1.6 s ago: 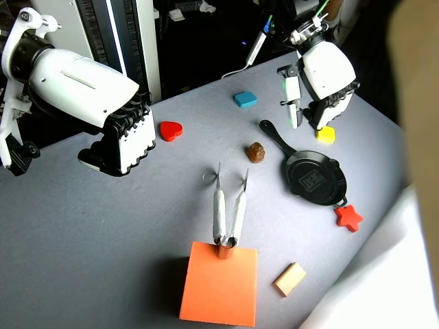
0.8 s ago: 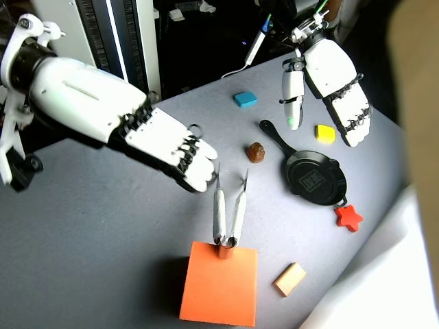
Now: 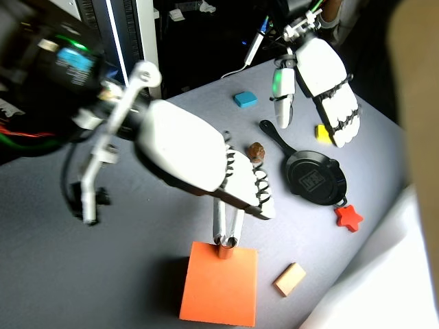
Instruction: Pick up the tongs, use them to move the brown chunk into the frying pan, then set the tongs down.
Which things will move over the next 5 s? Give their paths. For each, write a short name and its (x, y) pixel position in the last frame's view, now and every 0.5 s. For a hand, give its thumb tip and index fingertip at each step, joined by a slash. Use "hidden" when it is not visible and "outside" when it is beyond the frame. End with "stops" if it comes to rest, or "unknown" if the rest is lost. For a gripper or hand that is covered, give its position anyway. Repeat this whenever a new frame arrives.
white-handled metal tongs: (230, 210) (230, 210) (230, 210) (230, 210) (230, 210) (230, 210) (227, 208) (232, 195) (236, 180) (239, 163) (242, 146)
orange box: (219, 284) (219, 284) (219, 284) (219, 284) (219, 284) (219, 284) (217, 284) (211, 284) stops
left robot hand: (195, 181)/(264, 185) (195, 195)/(268, 201) (194, 209)/(272, 217) (199, 219)/(278, 226) (201, 223)/(280, 228) (205, 223)/(280, 228) (208, 221)/(249, 221) (209, 209)/(248, 208) (215, 191)/(249, 193) (224, 168)/(252, 175) (233, 145)/(255, 157)
right robot hand: (283, 126)/(338, 145) (279, 128)/(333, 148) (274, 129)/(328, 151) (272, 130)/(325, 152) (272, 129)/(323, 149) (272, 128)/(322, 148) (273, 128)/(323, 147) (281, 127)/(331, 143) (289, 122)/(339, 133) (298, 114)/(346, 119) (306, 107)/(353, 105)

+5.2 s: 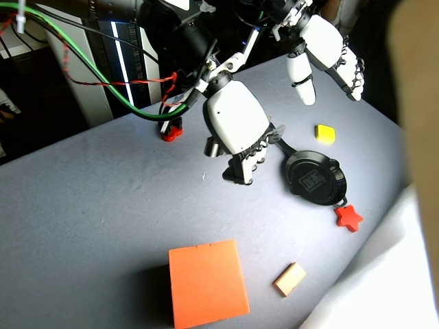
white-handled metal tongs: (244, 140) (243, 142) (243, 145) (236, 146) (237, 144) (240, 147) (242, 151) (241, 155) (246, 159) (261, 163) (275, 166)
brown chunk: hidden hidden hidden (260, 150) (261, 150) hidden hidden hidden (273, 161) (287, 164) (301, 166)
left robot hand: (237, 136)/(256, 149) (237, 138)/(256, 151) (237, 140)/(255, 152) (230, 141)/(250, 156) (233, 139)/(252, 154) (235, 143)/(253, 156) (237, 146)/(254, 158) (232, 149)/(244, 162) (236, 152)/(245, 166) (250, 156)/(260, 171) (265, 161)/(275, 175)

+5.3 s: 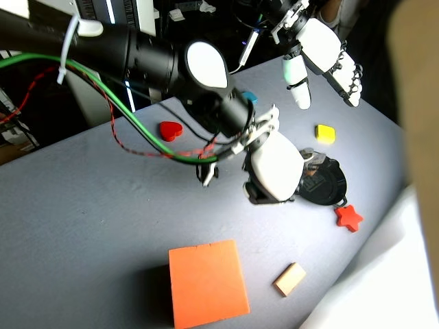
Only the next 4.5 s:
white-handled metal tongs: (284, 169) (281, 164) (277, 160) (240, 160) (217, 168) (215, 184) (212, 191) stops
brown chunk: (309, 167) (310, 174) (310, 180) stops
left robot hand: (274, 163)/(284, 178) (268, 159)/(279, 177) (262, 154)/(274, 175) (223, 153)/(234, 173) (199, 161)/(211, 182) (193, 176)/(224, 200) (182, 178)/(232, 201) (168, 162)/(213, 180) (147, 145)/(172, 156) (132, 143)/(154, 152)
right robot hand: (305, 108)/(354, 105) (303, 110)/(352, 109) (301, 113)/(350, 113) (285, 124)/(334, 134) (269, 132)/(317, 153) (263, 134)/(311, 158) (262, 134)/(310, 159) (266, 132)/(301, 148) (272, 127)/(286, 126) (272, 123)/(284, 117)

